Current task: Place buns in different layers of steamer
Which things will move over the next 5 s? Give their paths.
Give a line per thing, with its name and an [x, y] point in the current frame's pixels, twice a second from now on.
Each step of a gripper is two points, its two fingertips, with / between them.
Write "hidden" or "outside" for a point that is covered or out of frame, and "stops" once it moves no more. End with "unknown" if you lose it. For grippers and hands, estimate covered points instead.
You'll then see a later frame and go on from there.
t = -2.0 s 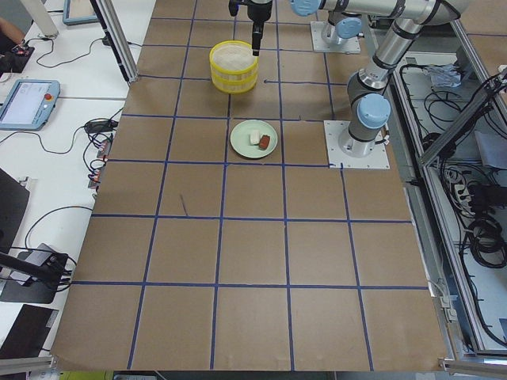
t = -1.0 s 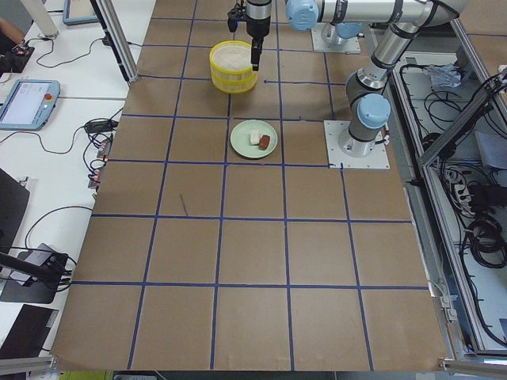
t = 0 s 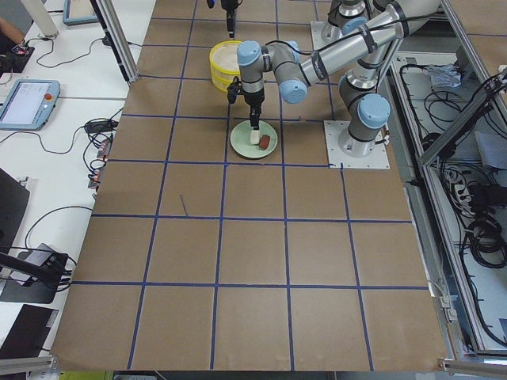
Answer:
white bun: [254, 137] [253, 136] [245, 129] [237, 123] [231, 110] [228, 84] [227, 71] [226, 70] hidden hidden hidden
yellow steamer layer: [234, 61] [233, 60] [231, 51] [228, 43] [228, 35] [231, 29] [233, 26] [231, 27] [229, 33] [230, 46] [232, 59]
right gripper: [255, 131]/[255, 124] [250, 139]/[250, 132] [243, 132]/[243, 125] [236, 125]/[236, 119] [230, 112]/[231, 106] [227, 85]/[232, 80] [229, 75]/[235, 70] [234, 88]/[238, 83] [241, 112]/[242, 106] [252, 127]/[252, 120] [262, 142]/[263, 135]
left gripper: [231, 38]/[231, 33] [233, 46]/[233, 42] [231, 38]/[231, 33] [229, 29]/[229, 25] [228, 21]/[228, 17] [231, 15]/[231, 11] [233, 11]/[233, 8] [233, 13]/[233, 10] [231, 20]/[231, 16] [235, 32]/[235, 29] [238, 45]/[238, 41]

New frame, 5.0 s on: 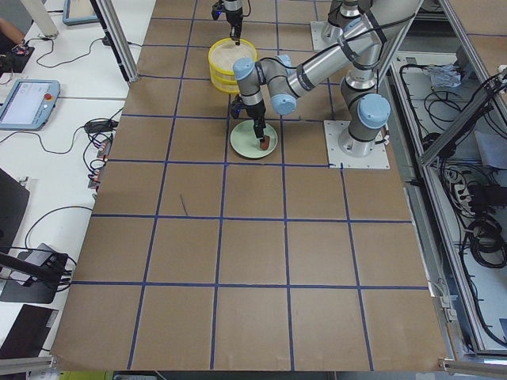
brown bun: [265, 142] [265, 143] [259, 143] [241, 121] [228, 100] [226, 81] [226, 64] [229, 54] [226, 51] [221, 54] [221, 54]
right gripper: [262, 142]/[263, 135] [264, 146]/[265, 140] [257, 143]/[258, 138] [240, 122]/[241, 116] [227, 101]/[229, 95] [225, 83]/[230, 77] [226, 67]/[233, 61] [233, 57]/[238, 52] [233, 63]/[237, 59] [239, 71]/[242, 65] [255, 64]/[256, 57]

